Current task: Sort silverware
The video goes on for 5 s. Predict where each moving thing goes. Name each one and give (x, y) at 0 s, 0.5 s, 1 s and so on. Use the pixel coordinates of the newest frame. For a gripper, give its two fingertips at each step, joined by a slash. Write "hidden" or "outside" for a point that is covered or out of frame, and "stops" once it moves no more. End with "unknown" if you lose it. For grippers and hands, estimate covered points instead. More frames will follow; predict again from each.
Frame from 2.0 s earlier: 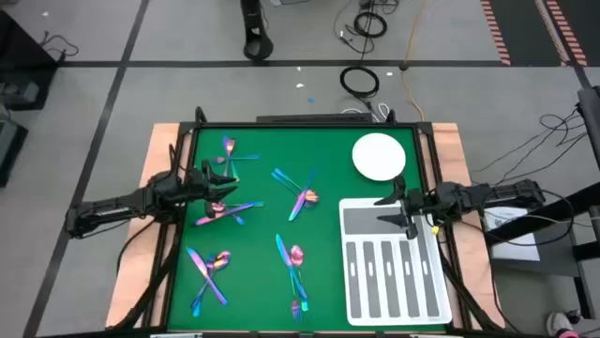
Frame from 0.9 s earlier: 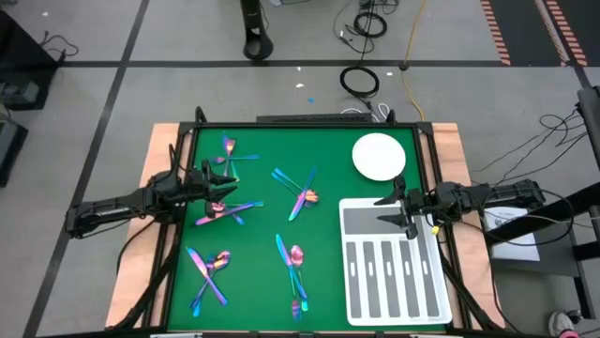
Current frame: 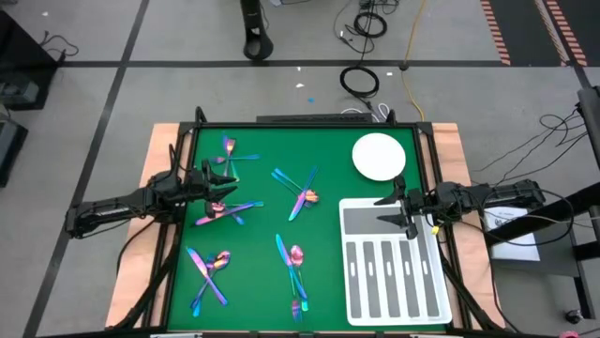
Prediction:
robot's left gripper: (237, 180)/(238, 188) (237, 181)/(238, 188) (237, 180)/(238, 188) (237, 183)/(237, 188) (236, 183)/(236, 188) (247, 173)/(248, 180) (251, 171)/(252, 179) (247, 170)/(250, 176) stops
robot's right gripper: (375, 218)/(373, 205) (375, 217)/(373, 205) (375, 216)/(373, 204) (381, 208)/(378, 196) (377, 196)/(377, 184) (347, 169)/(350, 155) (321, 164)/(320, 152) (321, 176)/(315, 166) (313, 184)/(305, 176) (311, 188)/(303, 182) (310, 190)/(304, 186)

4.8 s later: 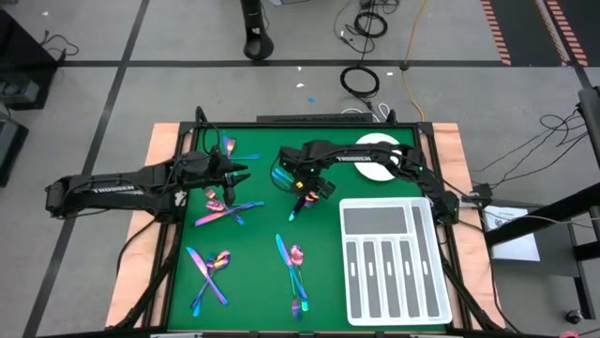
iridescent knife: (303, 194) (302, 193) (309, 180) (316, 166) (330, 172) (355, 209) (377, 248) (382, 268) (381, 273) (383, 276) (388, 275)
robot's left gripper: (248, 167)/(250, 174) (248, 167)/(250, 174) (247, 166)/(249, 173) (233, 164)/(236, 171) (233, 165)/(235, 172) (239, 167)/(242, 174) (247, 184)/(247, 191) (253, 196)/(253, 203) stops
robot's right gripper: (310, 190)/(304, 185) (310, 190)/(306, 187) (308, 184)/(308, 184) (309, 165)/(309, 165) (345, 178)/(345, 178) (366, 220)/(367, 220) (383, 263)/(383, 263) (388, 272)/(388, 272) (385, 279)/(385, 279) (385, 284)/(386, 284) (397, 282)/(397, 282)

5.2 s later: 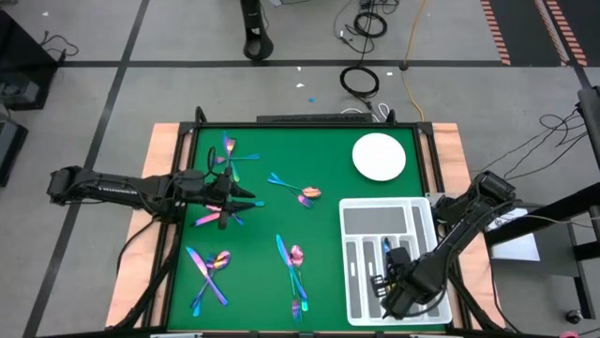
robot's left gripper: (256, 197)/(255, 204) (256, 197)/(255, 204) (256, 197)/(255, 204) (256, 197)/(255, 204) (256, 197)/(255, 204) (253, 216)/(252, 222) (247, 223)/(246, 230) (243, 225)/(242, 233) (243, 220)/(243, 228) (245, 216)/(246, 224) (246, 216)/(247, 224)
robot's right gripper: (397, 281)/(397, 281) (395, 281)/(396, 281) (397, 286)/(402, 285) (393, 283)/(402, 281) (370, 258)/(377, 253) (324, 244)/(328, 235) (299, 245)/(302, 237) (282, 255)/(286, 248) (273, 263)/(277, 255) (280, 266)/(286, 260) (285, 269)/(291, 263)

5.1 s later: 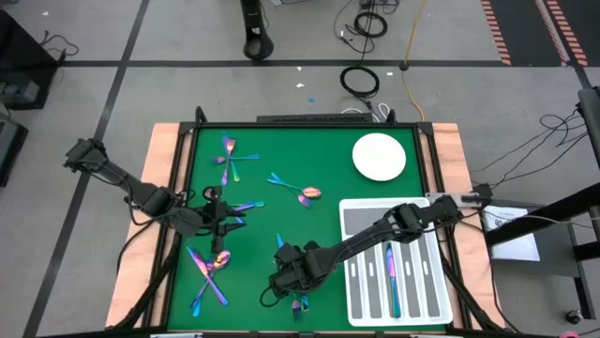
iridescent knife: (291, 267) (291, 267) (290, 267) (287, 263) (301, 256) (336, 252) (374, 258) (387, 265) (389, 266) stops
robot's right gripper: (285, 269)/(291, 263) (288, 271)/(294, 266) (292, 269)/(293, 269) (287, 264)/(287, 264) (310, 248)/(310, 248) (335, 251)/(335, 251) (386, 259)/(386, 259) (393, 267)/(394, 267) stops

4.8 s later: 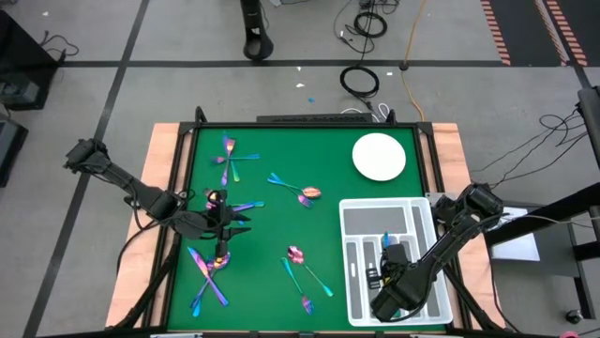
robot's left gripper: (251, 220)/(251, 229) (251, 220)/(251, 229) (252, 219)/(252, 227) (251, 219)/(251, 228) (251, 219)/(251, 228) (251, 219)/(251, 228) (245, 226)/(245, 234) (230, 230)/(231, 237) (213, 229)/(216, 235) (214, 217)/(216, 223) (215, 210)/(218, 217)
robot's right gripper: (393, 268)/(398, 268) (394, 267)/(399, 266) (383, 232)/(384, 232) (384, 223)/(384, 223) (387, 232)/(387, 232) (386, 221)/(386, 221) (349, 210)/(349, 210) (302, 194)/(302, 194) (281, 188)/(281, 188) (260, 207)/(260, 207) (238, 202)/(238, 202)

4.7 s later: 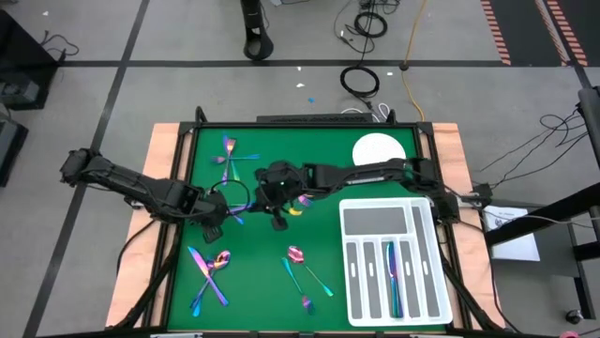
iridescent knife: (224, 214) (224, 214) (224, 214) (224, 214) (223, 212) (225, 209) (229, 207) (233, 205) (253, 195) (297, 184) (337, 199)
robot's left gripper: (213, 216)/(216, 222) (217, 207)/(219, 213) (220, 204)/(223, 210) (220, 203)/(223, 209) (220, 203)/(223, 209) (220, 203)/(223, 209) (220, 203)/(223, 209) (223, 199)/(226, 205) (224, 197)/(226, 204) (229, 196)/(231, 204) (236, 192)/(238, 199)
robot's right gripper: (248, 210)/(248, 210) (233, 203)/(233, 203) (236, 207)/(235, 200) (239, 211)/(238, 203) (241, 208)/(240, 201) (239, 198)/(239, 197) (240, 193)/(240, 193) (258, 198)/(258, 198) (272, 188)/(272, 188) (313, 185)/(313, 185) (356, 218)/(356, 218)

